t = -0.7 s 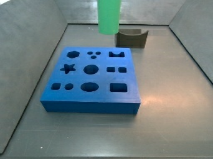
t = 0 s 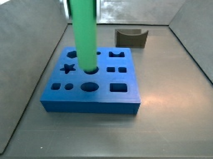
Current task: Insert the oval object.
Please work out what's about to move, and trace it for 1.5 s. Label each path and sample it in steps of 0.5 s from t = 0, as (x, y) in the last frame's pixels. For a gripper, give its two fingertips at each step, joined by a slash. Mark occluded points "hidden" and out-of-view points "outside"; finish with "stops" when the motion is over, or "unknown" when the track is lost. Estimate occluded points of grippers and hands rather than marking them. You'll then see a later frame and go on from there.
green oval peg: (85, 33) (86, 46) (86, 57) (88, 60)
robot gripper: (69, 19)/(98, 21) (71, 35)/(99, 37) (72, 48)/(99, 51) (73, 51)/(101, 54)

